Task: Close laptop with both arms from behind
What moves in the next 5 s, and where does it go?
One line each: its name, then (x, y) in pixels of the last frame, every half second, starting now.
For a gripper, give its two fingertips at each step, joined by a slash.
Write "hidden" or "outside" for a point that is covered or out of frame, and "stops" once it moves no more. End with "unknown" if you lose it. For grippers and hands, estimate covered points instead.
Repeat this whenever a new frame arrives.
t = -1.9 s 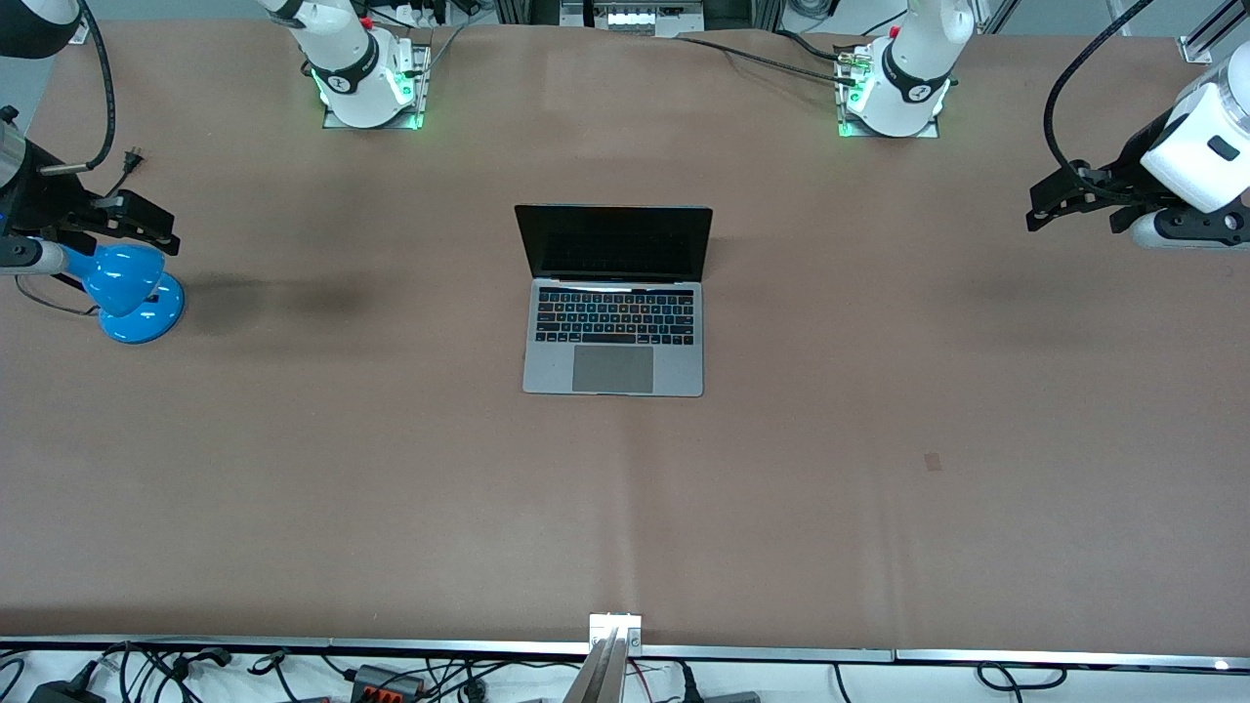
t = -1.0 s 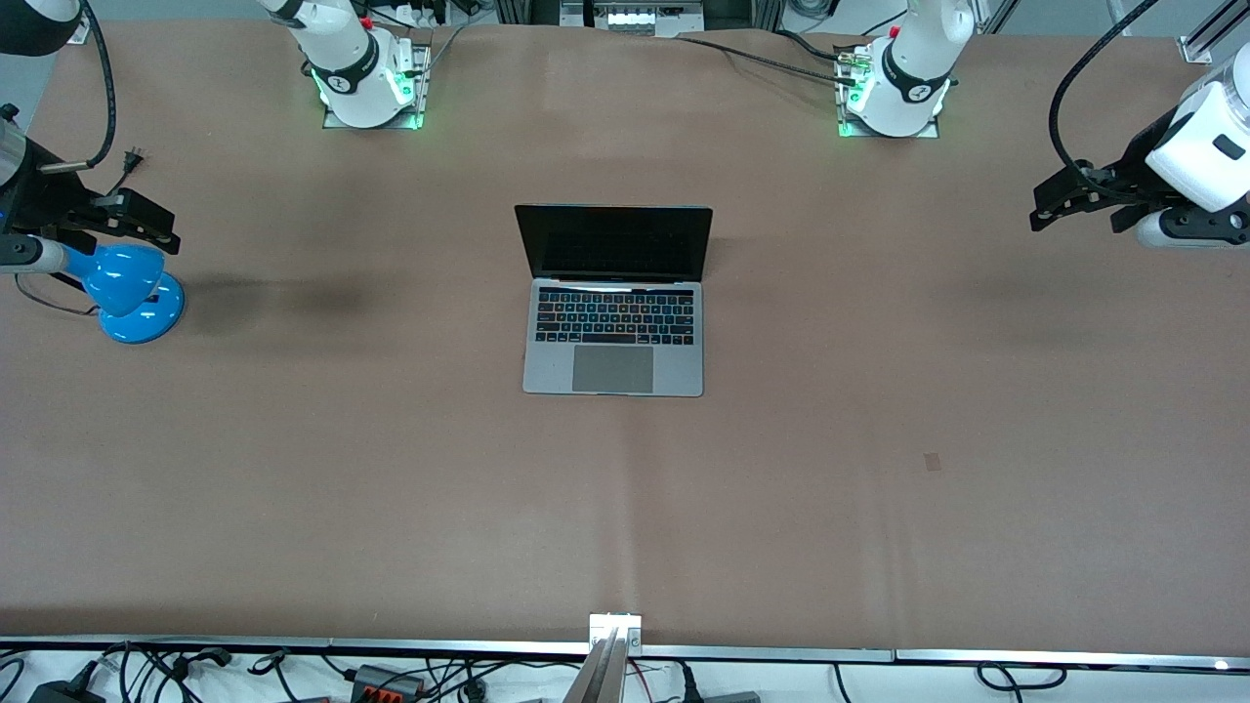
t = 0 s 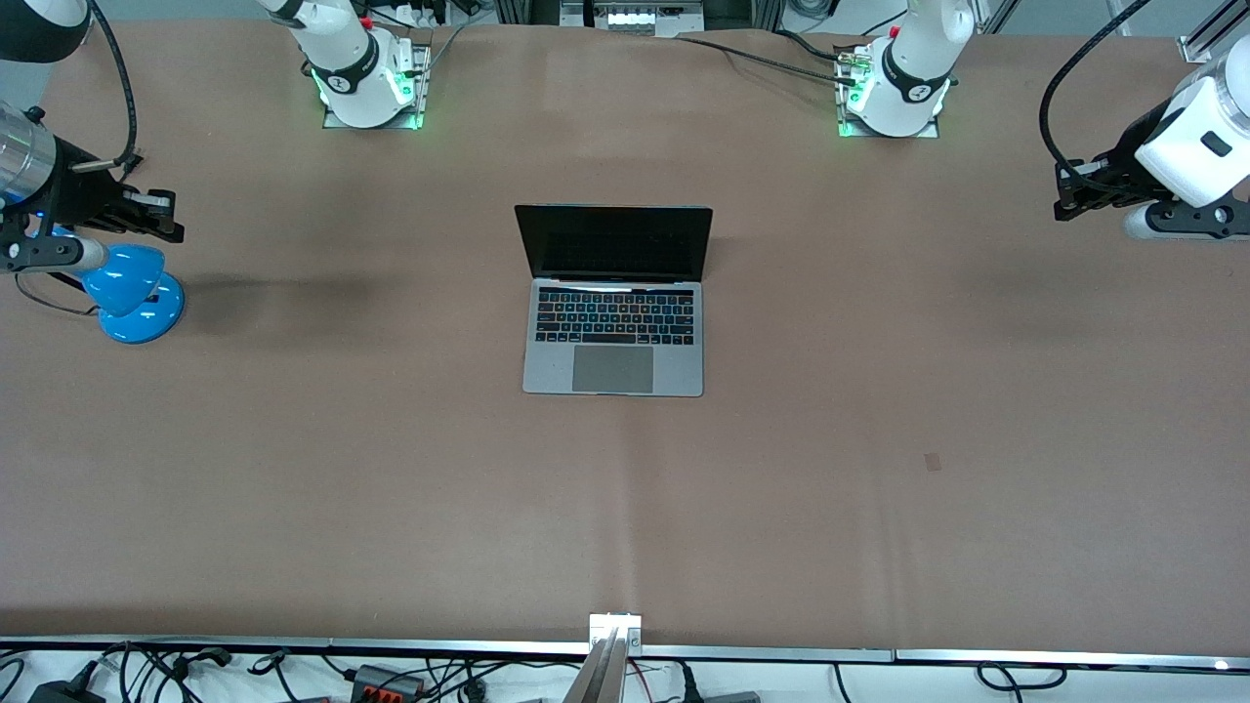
silver laptop: (613, 299) (613, 299) (613, 299) (613, 299) (613, 299) (613, 305) (613, 310) (613, 319) (613, 329) stops
robot's left gripper: (1059, 213)/(1059, 213) (961, 216)/(961, 216) (833, 228)/(833, 228) (759, 188)/(759, 189) (718, 196)/(718, 196) (707, 229)/(707, 229) (706, 237)/(706, 238) (704, 252)/(705, 252) (690, 276)/(690, 276) (694, 306)/(694, 306) (691, 327)/(692, 327)
robot's right gripper: (178, 236)/(179, 236) (262, 211)/(262, 211) (368, 191)/(369, 191) (462, 172)/(462, 172) (523, 162)/(524, 162) (559, 172)/(559, 172) (561, 189)/(562, 189) (563, 211)/(563, 211) (557, 246)/(557, 246) (541, 290)/(542, 290) (540, 334)/(541, 334)

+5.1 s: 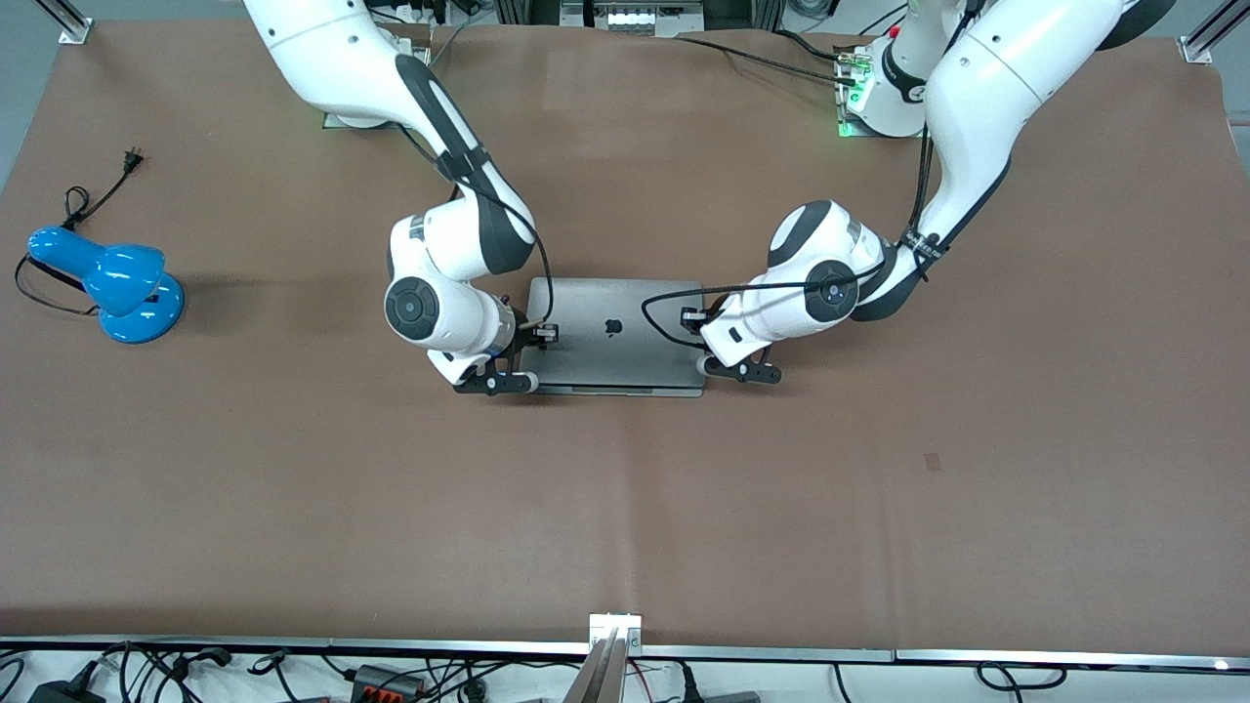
robot's left gripper: (691, 330)/(692, 330) (694, 344)/(694, 344) (694, 345)/(695, 345) (696, 351)/(696, 351) (725, 338)/(726, 339) (794, 329)/(794, 330) (911, 298)/(911, 298) (1012, 231)/(1020, 231) (1010, 225)/(1056, 225) (1025, 233)/(1103, 232) (1027, 234)/(1105, 232)
robot's right gripper: (541, 341)/(541, 341) (542, 351)/(543, 351) (542, 351)/(543, 351) (523, 365)/(524, 365) (464, 362)/(464, 362) (350, 357)/(380, 357) (215, 335)/(285, 339) (167, 335)/(238, 341) (71, 333)/(146, 335) (71, 314)/(148, 316) (83, 267)/(159, 268)

